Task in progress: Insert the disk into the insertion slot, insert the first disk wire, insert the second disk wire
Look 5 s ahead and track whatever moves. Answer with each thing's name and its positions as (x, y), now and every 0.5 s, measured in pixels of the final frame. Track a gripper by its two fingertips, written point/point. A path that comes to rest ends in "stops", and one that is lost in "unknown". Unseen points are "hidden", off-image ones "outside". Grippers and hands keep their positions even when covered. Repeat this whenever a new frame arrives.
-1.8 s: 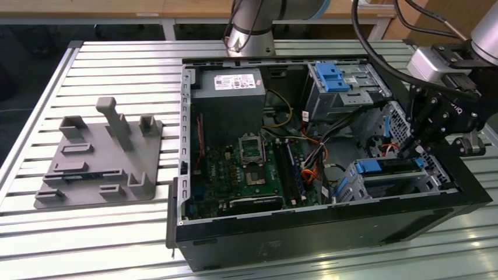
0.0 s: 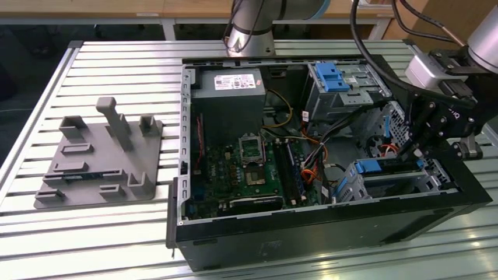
gripper: (405, 158)/(407, 161) (404, 158)/(406, 161) (404, 158)/(406, 162) (404, 158)/(406, 162) (403, 159)/(405, 162) (402, 160)/(404, 163) (402, 160)/(404, 164) (406, 148)/(414, 161) (413, 138)/(423, 152) (418, 133)/(428, 147) (418, 133)/(428, 147)

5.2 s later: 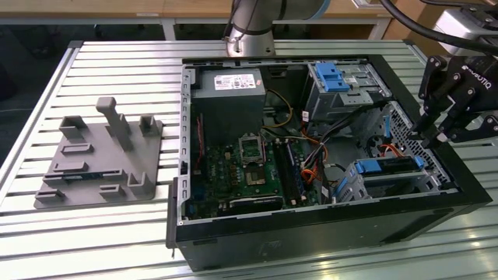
gripper: (418, 133)/(428, 147) (418, 133)/(428, 147) (418, 133)/(428, 147) (416, 131)/(426, 144) (406, 122)/(416, 134) (397, 115)/(405, 126) (391, 115)/(400, 126) (392, 121)/(401, 131) (389, 126)/(399, 135) (382, 128)/(392, 136) (381, 130)/(392, 138)

